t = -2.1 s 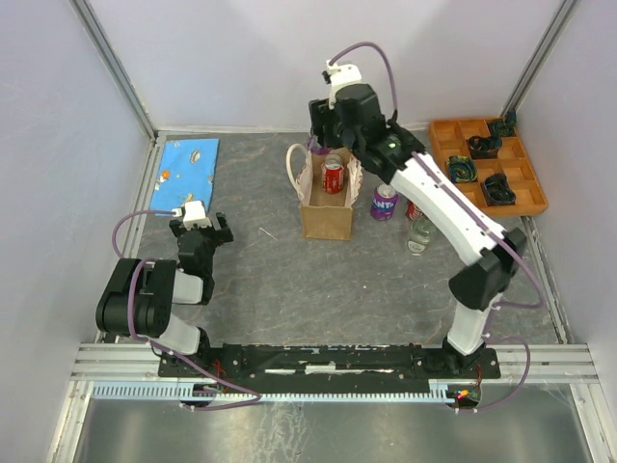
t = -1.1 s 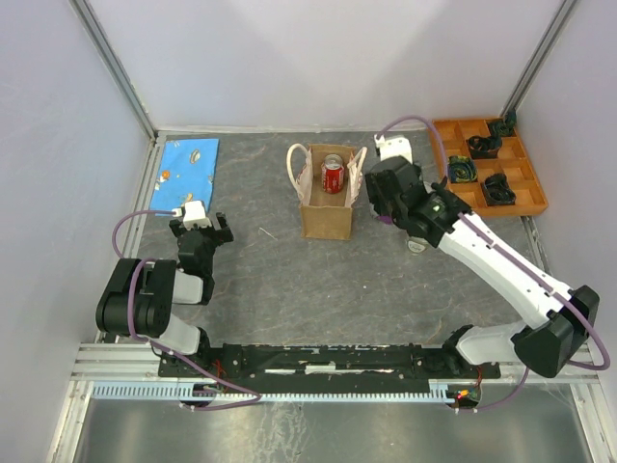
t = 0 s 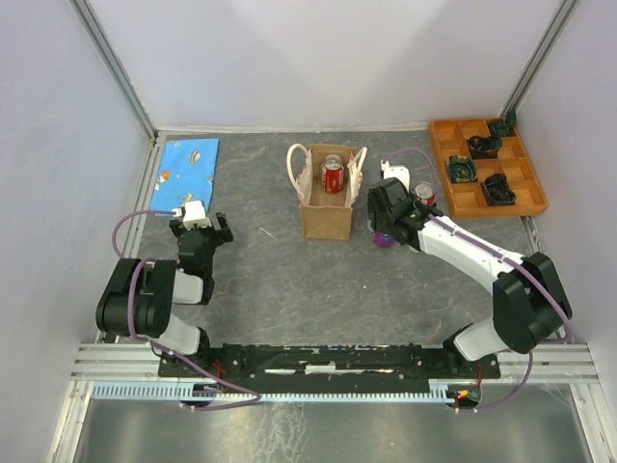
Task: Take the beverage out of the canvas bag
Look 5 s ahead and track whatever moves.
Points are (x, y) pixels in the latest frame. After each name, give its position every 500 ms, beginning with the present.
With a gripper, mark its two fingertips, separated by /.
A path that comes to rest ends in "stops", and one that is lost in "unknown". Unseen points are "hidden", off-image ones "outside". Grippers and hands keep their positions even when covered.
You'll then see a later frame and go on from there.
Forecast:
red cola can: (333, 174) (333, 174) (333, 174) (333, 174) (333, 174) (333, 174) (333, 174) (333, 174) (332, 174) (327, 175) (317, 149)
robot's right gripper: (375, 222)/(399, 221) (376, 226)/(400, 226) (371, 202)/(402, 201) (352, 115)/(379, 114) (315, 151)/(335, 146) (315, 166)/(342, 160) (320, 175)/(347, 168) (319, 171)/(345, 165) (324, 172)/(343, 167) (320, 173)/(340, 168) (310, 152)/(332, 147)

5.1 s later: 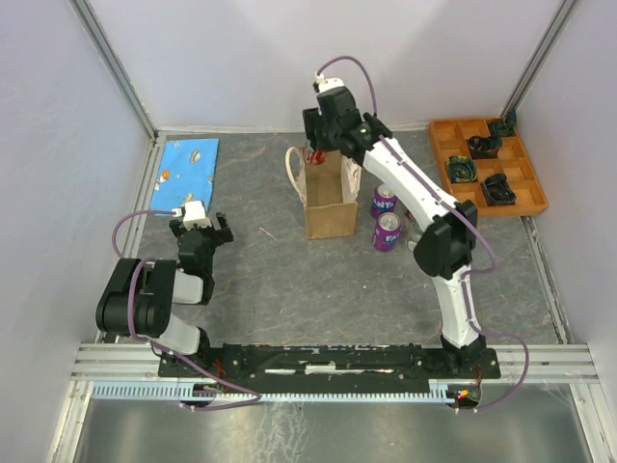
red cola can: (316, 146) (356, 149) (397, 199) (379, 200) (361, 199) (353, 196) (361, 202) (367, 203) (366, 216) (366, 224) (366, 222)
brown canvas bag: (329, 191) (328, 191) (328, 191) (328, 191) (319, 188) (314, 183) (321, 189) stops
robot's right gripper: (310, 142)/(333, 137) (354, 144)/(381, 136) (389, 193)/(416, 186) (369, 193)/(394, 185) (350, 198)/(373, 190) (343, 194)/(366, 186) (352, 201)/(375, 193) (358, 200)/(382, 193) (357, 215)/(379, 208) (356, 222)/(378, 215) (356, 221)/(378, 216)

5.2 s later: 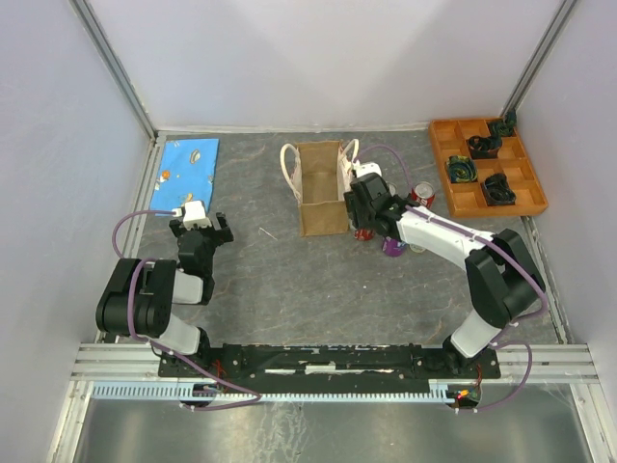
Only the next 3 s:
robot's right gripper: (356, 220)/(378, 215) (360, 222)/(383, 217) (361, 218)/(392, 211) (381, 179)/(416, 176) (477, 160)/(513, 174) (499, 179)/(532, 198) (502, 177)/(535, 196)

